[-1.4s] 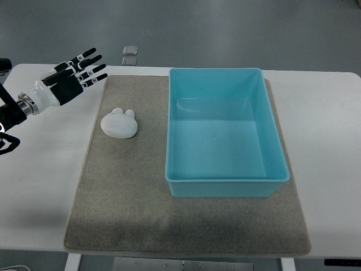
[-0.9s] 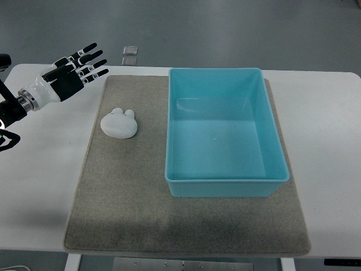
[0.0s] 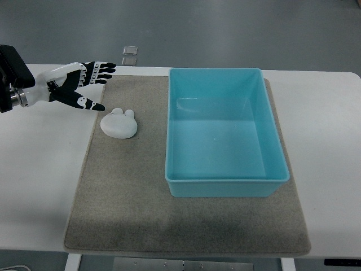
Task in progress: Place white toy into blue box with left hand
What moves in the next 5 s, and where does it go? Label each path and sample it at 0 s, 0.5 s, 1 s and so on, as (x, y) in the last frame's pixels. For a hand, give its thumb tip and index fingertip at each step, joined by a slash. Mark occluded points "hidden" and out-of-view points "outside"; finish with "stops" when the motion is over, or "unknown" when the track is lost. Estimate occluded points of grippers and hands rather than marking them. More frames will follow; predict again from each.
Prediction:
white bunny plush toy: (119, 124) (119, 124) (119, 124) (119, 124) (114, 112) (109, 100) (144, 65) (207, 76) (233, 89) (227, 132) (223, 160)
black and white robot hand: (104, 108)/(115, 65) (98, 136)/(123, 94) (114, 140)/(138, 102) (115, 143)/(138, 110) (112, 126)/(129, 101) (110, 109)/(121, 92) (145, 75)/(158, 57) (206, 87)/(223, 69) (228, 103)/(253, 87) (214, 114)/(249, 83) (184, 94)/(214, 41)

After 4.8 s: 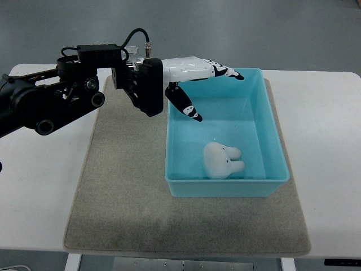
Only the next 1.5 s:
black and white robot hand: (201, 120)/(244, 78) (147, 74)/(164, 22) (91, 59)/(96, 26) (76, 58)/(81, 40)

